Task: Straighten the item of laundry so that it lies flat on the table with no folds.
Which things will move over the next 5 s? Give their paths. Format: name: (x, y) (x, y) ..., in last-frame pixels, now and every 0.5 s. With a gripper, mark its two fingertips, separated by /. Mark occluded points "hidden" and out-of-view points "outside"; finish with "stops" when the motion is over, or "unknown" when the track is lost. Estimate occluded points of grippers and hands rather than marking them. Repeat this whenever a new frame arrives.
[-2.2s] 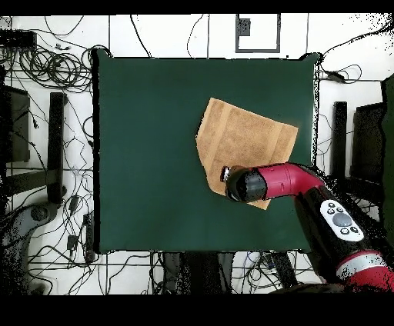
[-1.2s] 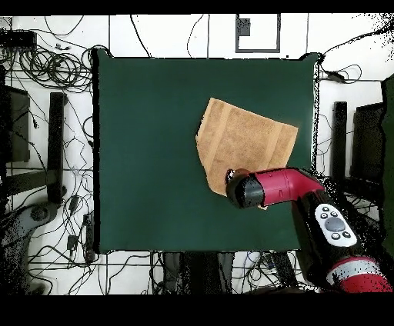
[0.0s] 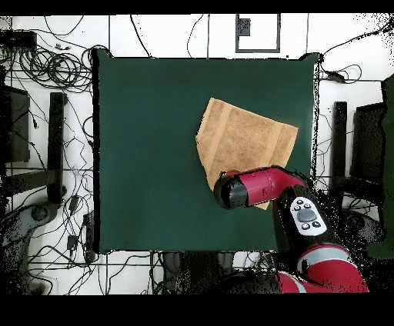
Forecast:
tan towel: (244, 151) (244, 151) (245, 151) (245, 151) (245, 151) (246, 151) (246, 151) (246, 150) (247, 149) (258, 139) (276, 128)
gripper: (238, 176)/(238, 176) (239, 176)/(239, 176) (241, 175)/(241, 175) (241, 175)/(241, 175) (241, 175)/(241, 175) (242, 174)/(242, 174) (242, 174)/(242, 174) (243, 174)/(243, 174) (244, 172)/(244, 172) (266, 158)/(266, 158) (298, 148)/(298, 148)

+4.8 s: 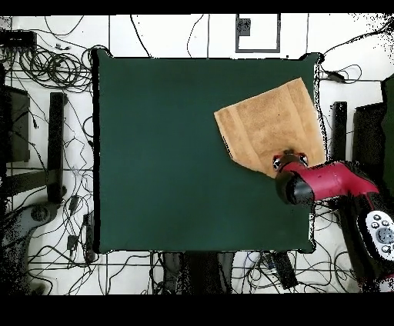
tan towel: (274, 129) (281, 125) (280, 124) (280, 124) (280, 124) (279, 124) (278, 125) (276, 125) (276, 125) (275, 125) (270, 125)
gripper: (290, 150)/(290, 150) (307, 145)/(307, 145) (306, 145)/(306, 145) (306, 145)/(306, 145) (306, 146)/(306, 146) (304, 146)/(304, 146) (300, 148)/(300, 148) (298, 150)/(298, 150) (297, 150)/(297, 150) (294, 150)/(294, 150) (284, 151)/(284, 151)

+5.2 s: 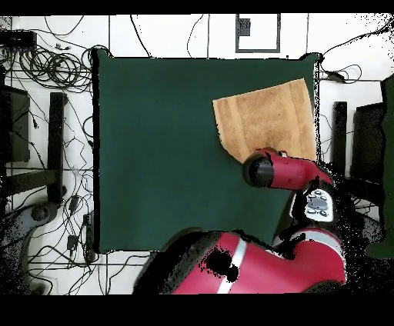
tan towel: (267, 125) (263, 126) (262, 127) (260, 127) (259, 127) stops
gripper: (276, 152)/(276, 152) (265, 152)/(265, 152) (266, 152)/(266, 152) (265, 152)/(265, 152) (261, 152)/(261, 152) stops

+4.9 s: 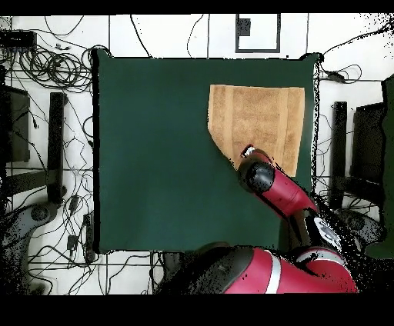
tan towel: (257, 127) (254, 126) (247, 123) (243, 122) (243, 122) (243, 122) (244, 122) (244, 122) (236, 128) stops
gripper: (259, 152)/(259, 152) (255, 149)/(255, 149) (239, 147)/(239, 147) (232, 148)/(232, 148) (232, 148)/(232, 148) (233, 147)/(233, 147) (237, 147)/(237, 147) (236, 147)/(236, 147) (216, 155)/(216, 155) (186, 174)/(186, 174) (200, 195)/(200, 195)

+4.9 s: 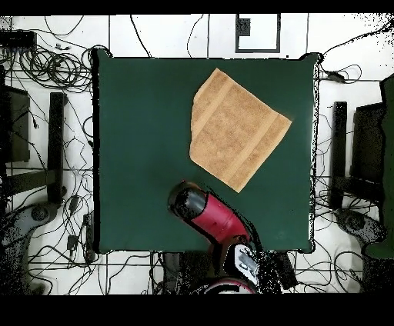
gripper: (194, 192)/(194, 192) (232, 202)/(232, 202) (260, 207)/(260, 207) (296, 207)/(296, 207) (331, 209)/(331, 209) (341, 210)/(341, 210) (340, 203)/(340, 203) (328, 197)/(328, 197) (321, 197)/(321, 197) (316, 205)/(316, 205) (317, 205)/(317, 205)

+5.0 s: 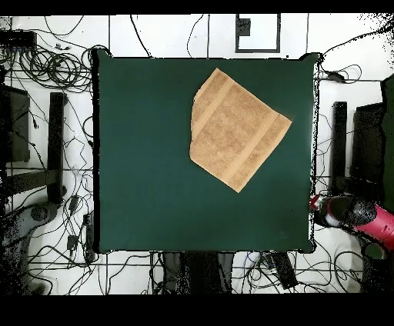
gripper: (317, 205)/(317, 205) (320, 202)/(320, 202) (330, 197)/(330, 197) (327, 181)/(327, 181) (318, 172)/(318, 172) (318, 173)/(318, 173) (323, 176)/(323, 176) (327, 179)/(327, 179) (327, 177)/(327, 177) (316, 165)/(316, 165) (302, 156)/(302, 156)

